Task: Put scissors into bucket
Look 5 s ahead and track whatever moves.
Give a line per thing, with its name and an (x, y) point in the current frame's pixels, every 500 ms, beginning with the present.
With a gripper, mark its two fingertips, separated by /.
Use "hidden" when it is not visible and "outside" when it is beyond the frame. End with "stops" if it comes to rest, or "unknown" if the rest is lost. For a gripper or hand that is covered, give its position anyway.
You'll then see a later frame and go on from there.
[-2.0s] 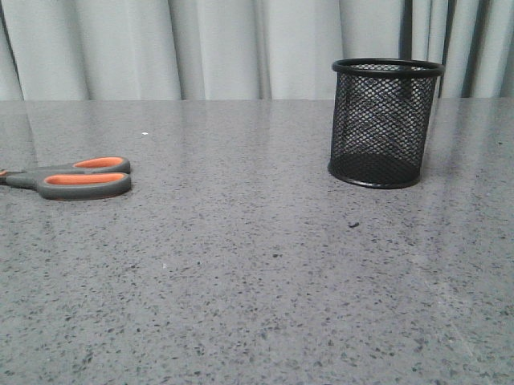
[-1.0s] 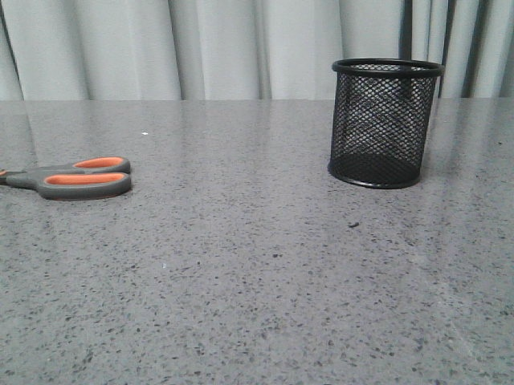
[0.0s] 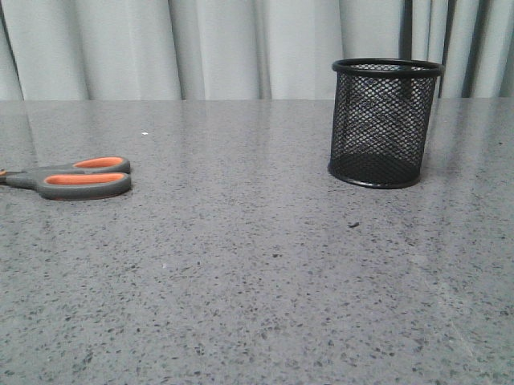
grey and orange scissors: (64, 178) (64, 178) (64, 178) (64, 178) (64, 178) (64, 178) (64, 178) (64, 178) (66, 164) (69, 128) (72, 93)
robot's left gripper: outside outside outside outside outside outside outside (1, 128)/outside (24, 162)/outside (18, 179)/outside (18, 171)/(7, 178)

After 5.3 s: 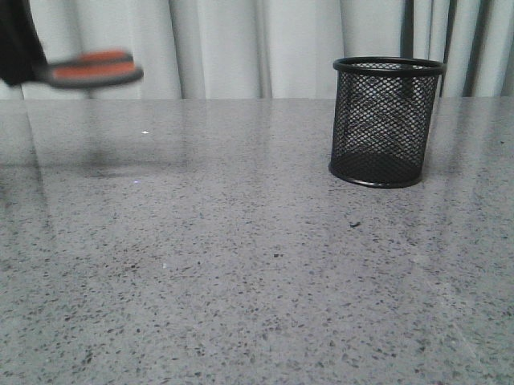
grey and orange scissors: (74, 71) hidden hidden hidden hidden hidden hidden hidden (422, 53) (430, 63) (430, 63)
robot's left gripper: (18, 77)/(10, 84) outside outside outside outside outside outside stops

